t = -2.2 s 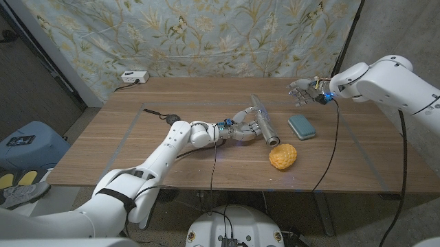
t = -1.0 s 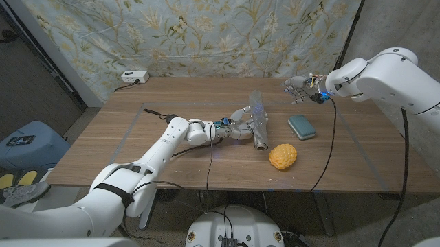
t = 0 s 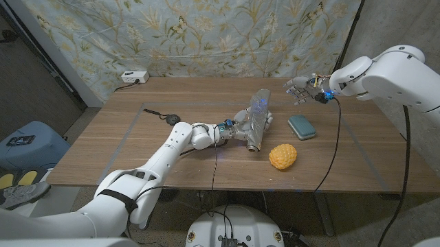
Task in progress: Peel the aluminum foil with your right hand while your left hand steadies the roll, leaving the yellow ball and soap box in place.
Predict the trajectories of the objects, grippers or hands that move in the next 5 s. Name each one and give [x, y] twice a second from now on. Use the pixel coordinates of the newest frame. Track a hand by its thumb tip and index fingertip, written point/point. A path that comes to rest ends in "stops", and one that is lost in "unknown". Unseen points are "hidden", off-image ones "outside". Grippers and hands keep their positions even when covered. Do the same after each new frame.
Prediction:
aluminum foil roll: [258, 120] [256, 118] [255, 117] [253, 114] [253, 111] stops
left hand: [254, 108]/[269, 113] [252, 107]/[268, 111] [251, 107]/[267, 109] [250, 106]/[266, 106] [249, 104]/[265, 104] [249, 103]/[265, 103] [248, 102]/[265, 103] [249, 102]/[265, 104] [250, 101]/[265, 104] [249, 100]/[263, 104] [248, 100]/[262, 104]
right hand: [284, 86]/[287, 92] [281, 84]/[284, 90] [279, 82]/[282, 88] [276, 80]/[280, 86] [272, 76]/[275, 82] [264, 74]/[269, 81] [255, 77]/[263, 80] [249, 80]/[259, 81] [243, 83]/[256, 82] [242, 87]/[255, 84] [241, 89]/[254, 85]

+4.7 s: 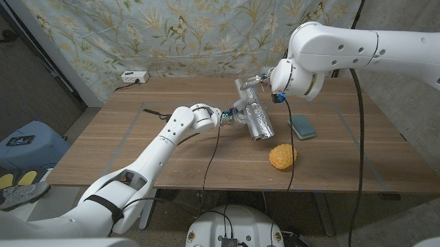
aluminum foil roll: [254, 110] [254, 110] [254, 110] [254, 110] [256, 111] [258, 112] [258, 113] [260, 112] [261, 112] stops
left hand: [249, 100]/[263, 104] [248, 100]/[261, 104] [248, 100]/[261, 104] [248, 100]/[261, 104] [250, 101]/[263, 104] [253, 102]/[264, 106] [256, 102]/[264, 106] [257, 102]/[265, 106] stops
right hand: [241, 89]/[254, 85] [241, 89]/[253, 86] [242, 92]/[251, 86] [244, 95]/[250, 88] [250, 94]/[252, 89] [254, 95]/[255, 89] [259, 92]/[258, 87] [264, 91]/[263, 86] [265, 93]/[264, 88] [268, 94]/[267, 88] [272, 92]/[270, 87]

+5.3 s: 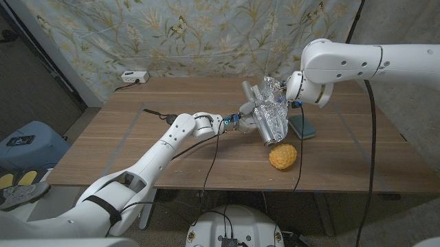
aluminum foil roll: [265, 113] [268, 111] [271, 112] [272, 112] [273, 111] [275, 111] [278, 111] [278, 110] [279, 108] stops
right hand: [275, 91]/[273, 86] [278, 90]/[277, 85] [282, 89]/[281, 84] [285, 88]/[284, 83] [289, 87]/[288, 82] [293, 87]/[292, 83] [296, 88]/[295, 83] [299, 87]/[298, 82] [302, 84]/[300, 79] [305, 81]/[304, 77] [308, 80]/[307, 76]

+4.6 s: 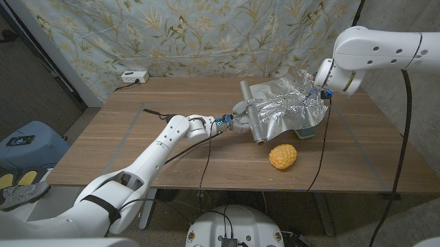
left hand: [256, 101]/[263, 107] [256, 102]/[263, 107] [255, 102]/[262, 108] [253, 103]/[261, 109] [252, 103]/[260, 109] [251, 103]/[260, 110] [249, 104]/[258, 110] [246, 103]/[256, 109] [244, 102]/[254, 109] stops

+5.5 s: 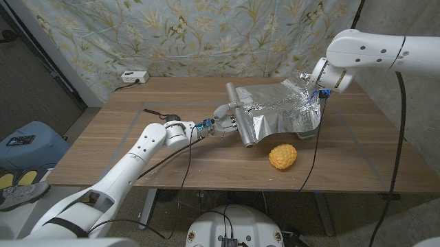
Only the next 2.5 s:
robot's right hand: [314, 98] [311, 96] [307, 93] [304, 90] [303, 90] unknown

